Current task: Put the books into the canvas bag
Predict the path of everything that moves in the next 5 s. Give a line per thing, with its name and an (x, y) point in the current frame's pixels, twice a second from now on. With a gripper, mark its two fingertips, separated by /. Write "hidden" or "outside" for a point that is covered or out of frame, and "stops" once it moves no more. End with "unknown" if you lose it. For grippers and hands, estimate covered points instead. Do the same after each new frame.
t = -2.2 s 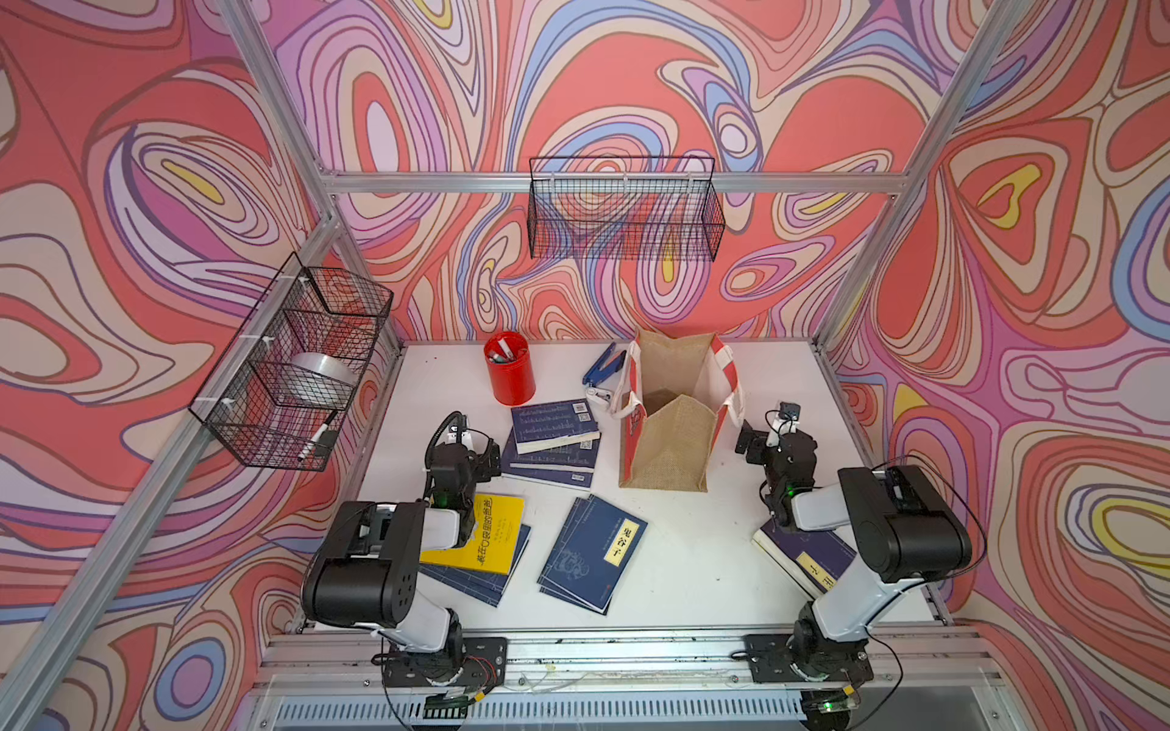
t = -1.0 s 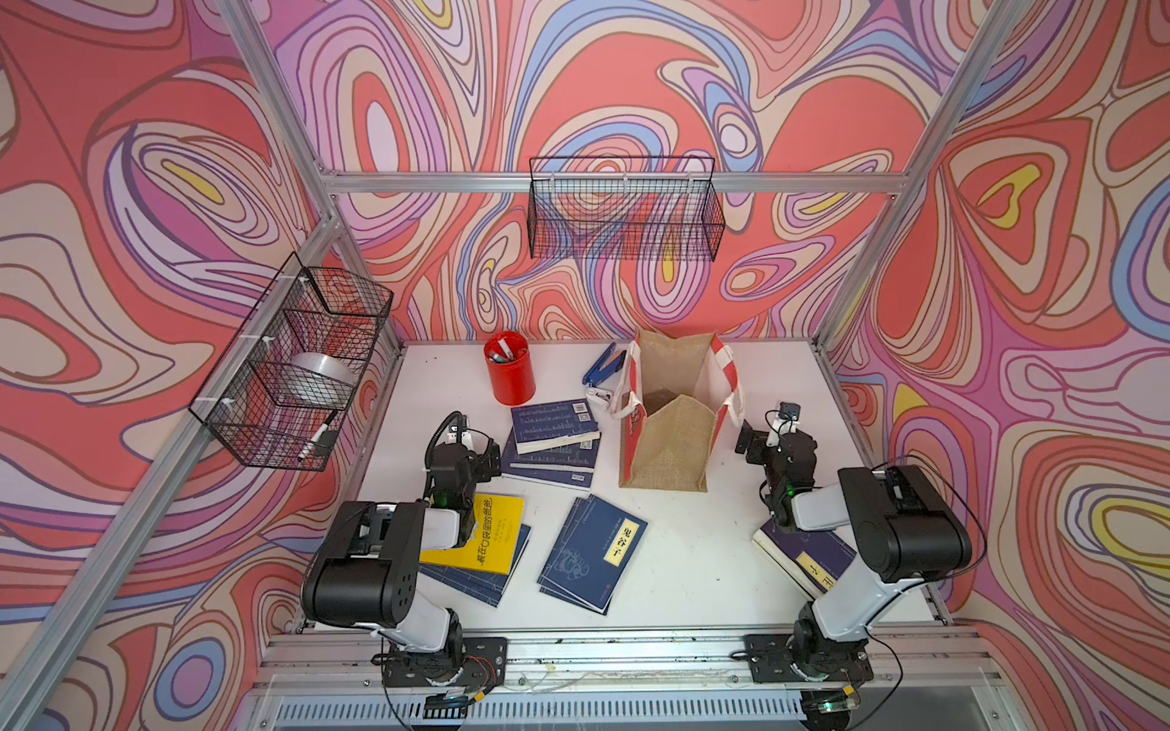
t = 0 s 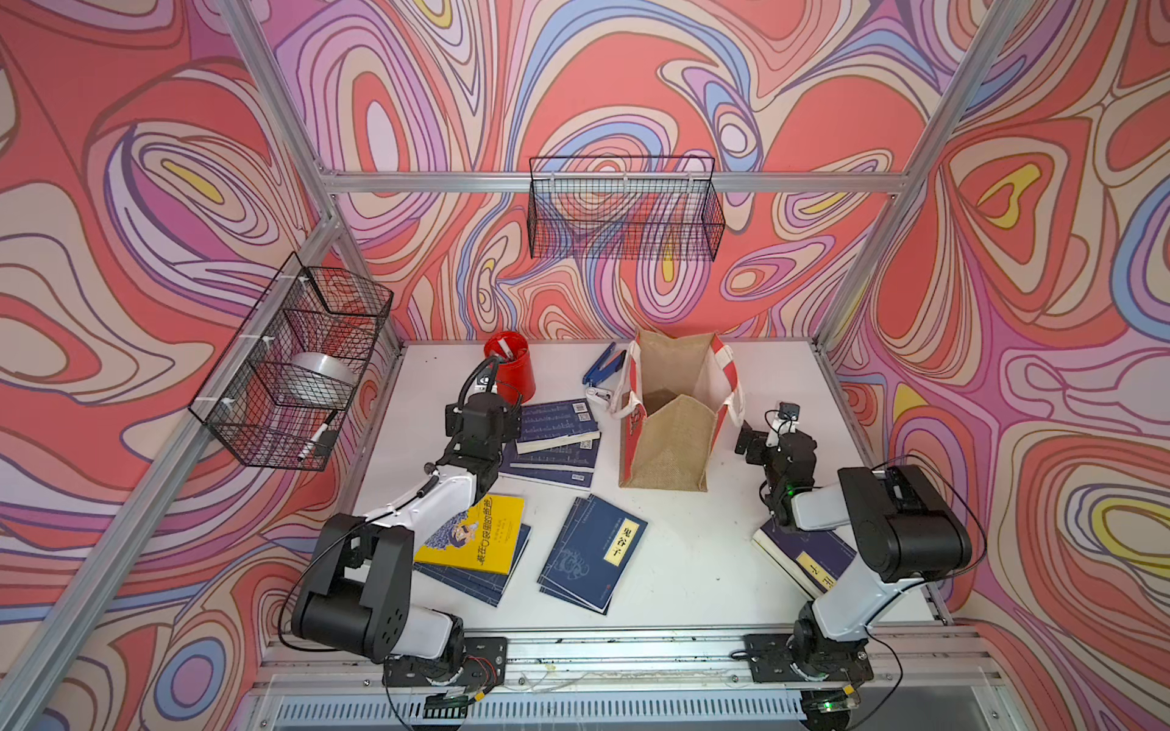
robot's left gripper: (460, 405)/(506, 405) (474, 423)/(521, 426) (498, 448)/(546, 456) (514, 455)/(559, 460) (518, 474)/(562, 473) (528, 479)/(571, 477) stops
robot's right gripper: (744, 423)/(787, 429) (746, 423)/(790, 429) (740, 426)/(789, 439) (643, 531)/(691, 525) (604, 556)/(646, 553) (608, 541)/(641, 548) (609, 532)/(630, 541) (630, 540)/(639, 544) (631, 538)/(643, 543) (625, 528)/(626, 529) (631, 516)/(633, 516)

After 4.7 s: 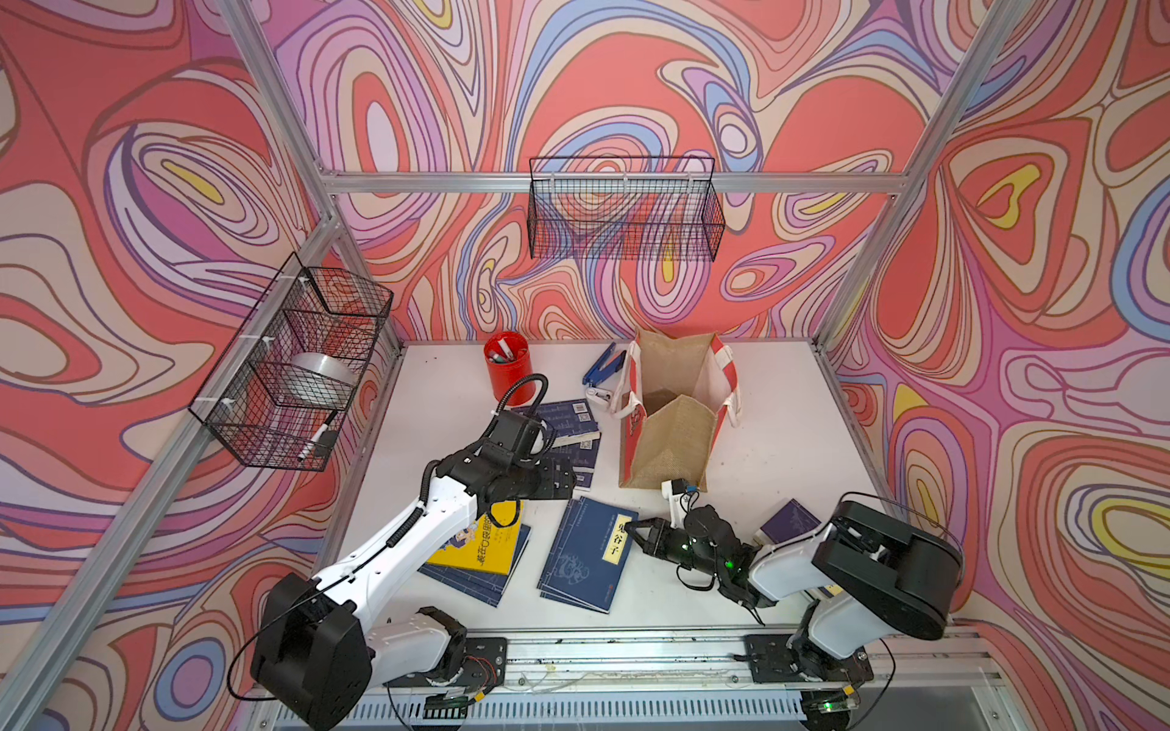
blue book with yellow label: (592, 550) (609, 532) (613, 531) (618, 530) (618, 519) (614, 460) (656, 383) (676, 364) (679, 381) (675, 398) hidden
robot's left gripper: (531, 482)/(574, 480) (536, 484)/(578, 483) (555, 434)/(593, 447) (582, 459)/(609, 486) (609, 485)/(615, 493) (596, 439)/(598, 442) (645, 347)/(646, 351) (676, 346)/(677, 349) (683, 382)/(683, 386) (680, 382)/(680, 386) (682, 352)/(686, 373)
robot's right gripper: (626, 527)/(628, 527) (636, 502)/(638, 501) (631, 474)/(633, 472) (634, 476)/(635, 473) (632, 486)/(632, 483) (663, 424)/(681, 406) (727, 393)/(766, 399) (762, 392)/(796, 408) (750, 387)/(781, 401) stops

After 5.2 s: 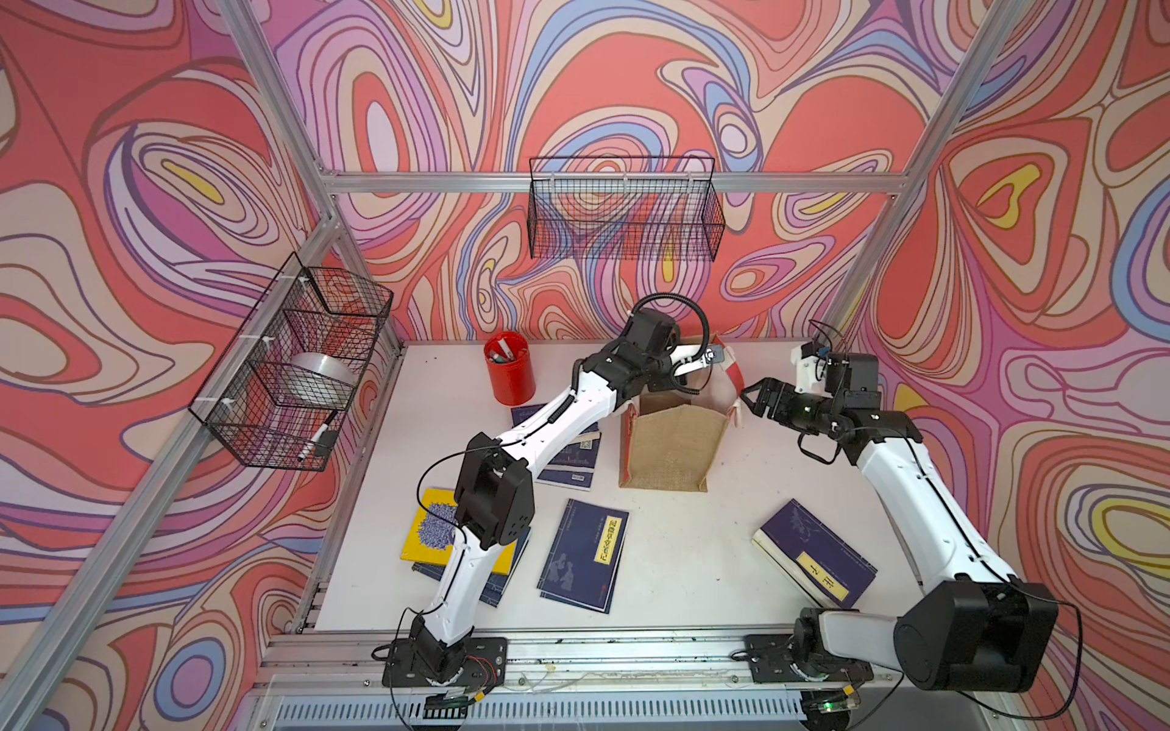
robot's left gripper: (682, 345)/(687, 370) (670, 320)/(688, 366) (580, 415)/(619, 451) (552, 528)/(592, 542) (551, 548)/(592, 554) (561, 559)/(578, 560) (570, 553)/(582, 554) (558, 547)/(573, 548) (552, 542)/(568, 542) (546, 554)/(570, 551) (549, 551)/(560, 549)
robot's right gripper: (742, 393)/(773, 406) (739, 391)/(773, 403) (689, 430)/(727, 425) (629, 563)/(665, 552) (605, 556)/(640, 552) (594, 556)/(627, 553) (589, 557)/(621, 554) (614, 555)/(620, 555) (623, 553)/(632, 552) (607, 554)/(611, 553) (603, 550)/(604, 550)

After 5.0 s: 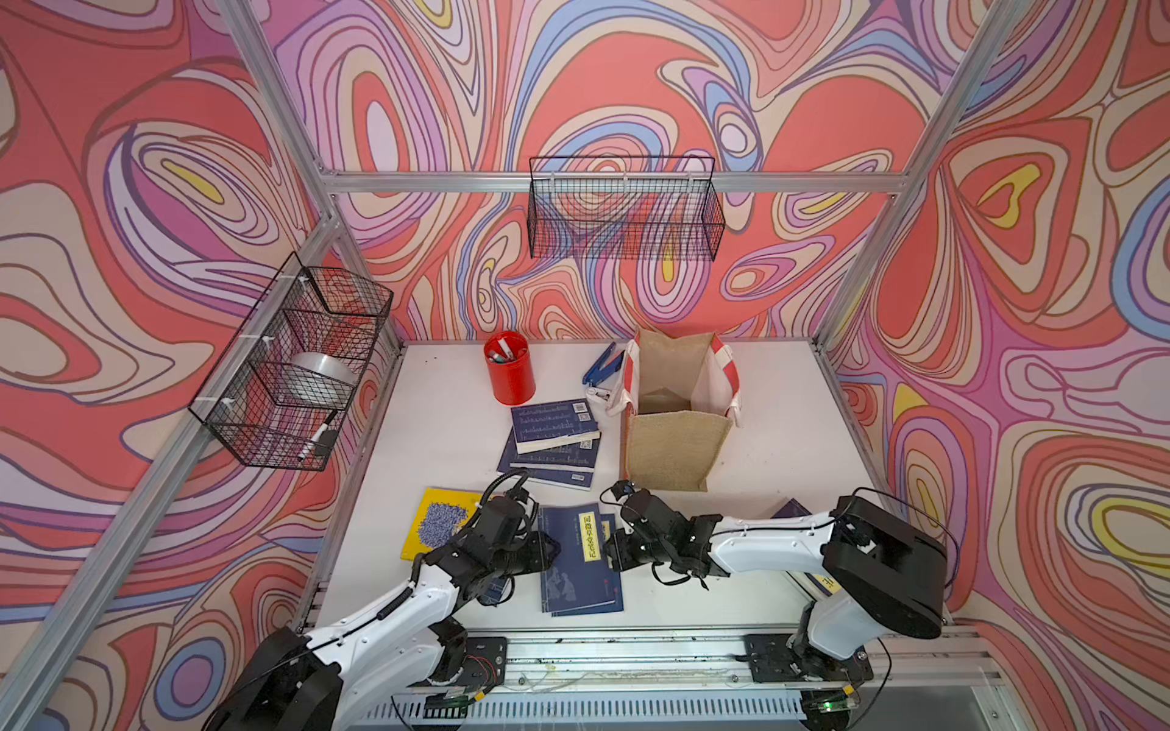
navy book with yellow label: (578, 557) (575, 531) (590, 519) (604, 513) (600, 519) (609, 499) (592, 473) (602, 399) (626, 351) (646, 345) (660, 363)
robot's left gripper: (549, 551)/(560, 549) (557, 519)/(559, 519) (578, 509)/(579, 510) (583, 487)/(591, 501) (592, 435)/(604, 471) (597, 476)/(597, 479) (586, 450)/(587, 452) (586, 374)/(588, 377) (610, 339)/(612, 341) (637, 324)/(638, 326) (656, 345)/(657, 347)
robot's right gripper: (603, 550)/(604, 550) (600, 538)/(622, 530) (612, 532)/(622, 511) (620, 526)/(620, 524) (619, 528)/(619, 524) (632, 520)/(632, 516) (669, 429)/(695, 412) (701, 358)/(750, 357) (718, 342)/(750, 343) (715, 342)/(716, 342) (712, 340)/(713, 339)

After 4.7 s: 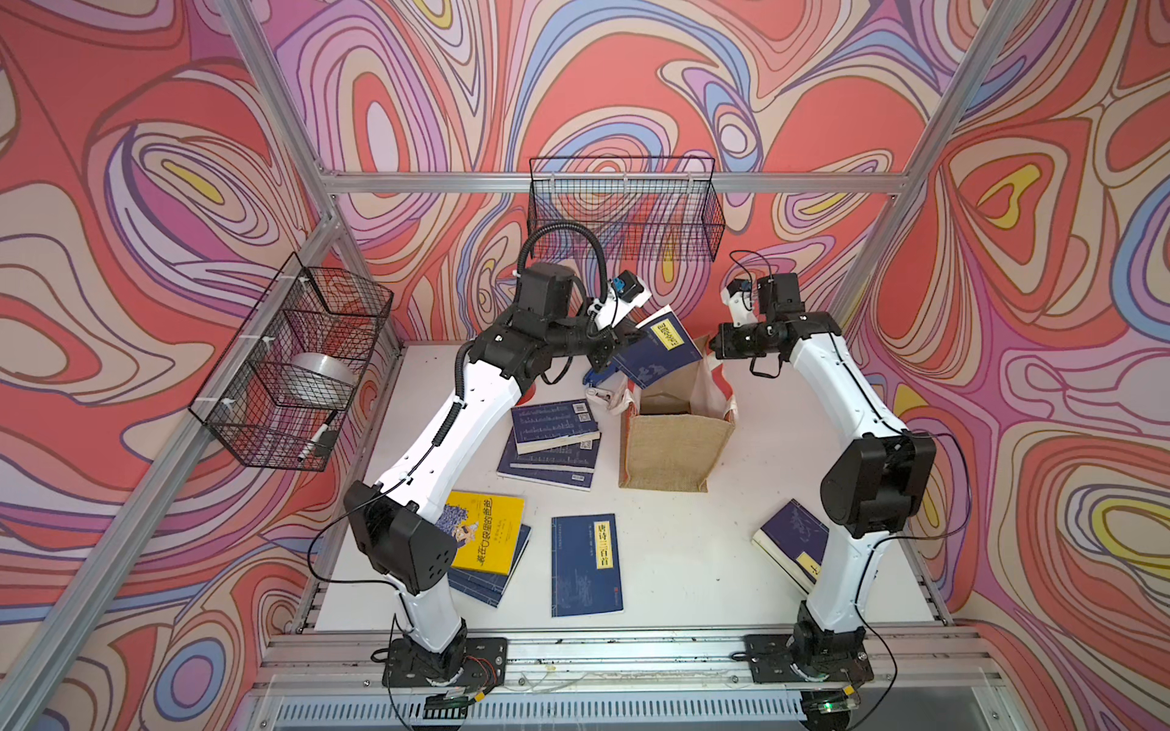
tan canvas bag with red sides: (676, 411) (680, 408) (678, 408) (677, 408) (677, 412) (678, 416) (681, 415) (690, 414) (699, 415) stops
navy book with yellow label: (654, 349) (664, 373) (671, 377) (680, 385) (682, 398) (683, 411) (692, 418) (702, 418) (708, 419) stops
robot's left gripper: (644, 331)/(645, 334) (653, 358)/(654, 361) (655, 360)/(656, 363) (679, 380)/(680, 383) (675, 385)/(677, 388) (673, 398)/(674, 401) (689, 395)/(689, 398) (699, 396)/(700, 398) (704, 390)/(705, 396) (699, 371)/(709, 402) (655, 333)/(686, 385)
robot's right gripper: (710, 345)/(711, 345) (712, 338)/(713, 338) (709, 349)/(710, 349) (709, 342)/(710, 342) (711, 360)/(712, 360) (711, 357)/(712, 357) (714, 351)/(715, 350) (720, 357)/(722, 358) (722, 346)/(742, 353) (731, 344)/(754, 352) (740, 356)/(769, 364)

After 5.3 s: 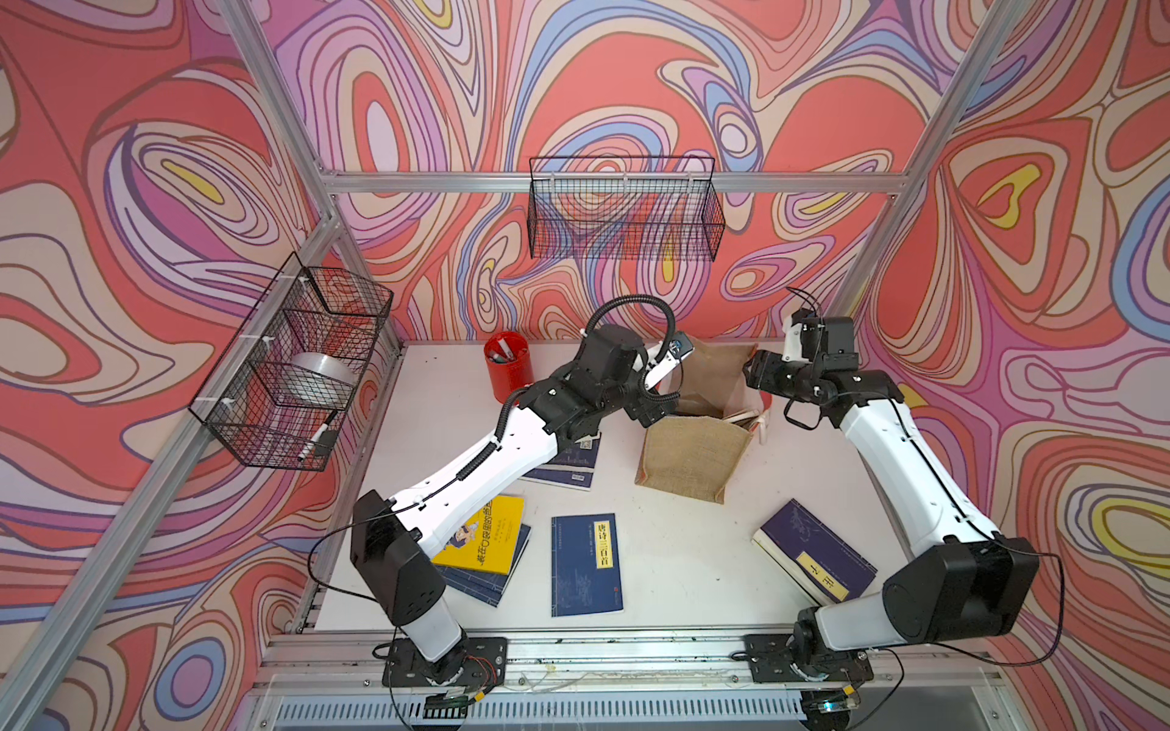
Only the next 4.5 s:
robot's left gripper: (646, 348)/(676, 393) (653, 326)/(683, 358) (653, 353)/(673, 371) (655, 364)/(666, 373) (630, 373)/(652, 387) (646, 374)/(646, 374) (652, 351)/(652, 351) (647, 373)/(647, 373) (590, 362)/(633, 376) (541, 518)/(584, 520)
robot's right gripper: (745, 367)/(774, 375) (751, 381)/(764, 385) (754, 381)/(756, 382) (744, 376)/(745, 376) (741, 375)/(742, 375) (740, 375)/(741, 375) (751, 356)/(752, 357) (749, 369)/(758, 371) (732, 358)/(768, 359) (639, 539)/(670, 514)

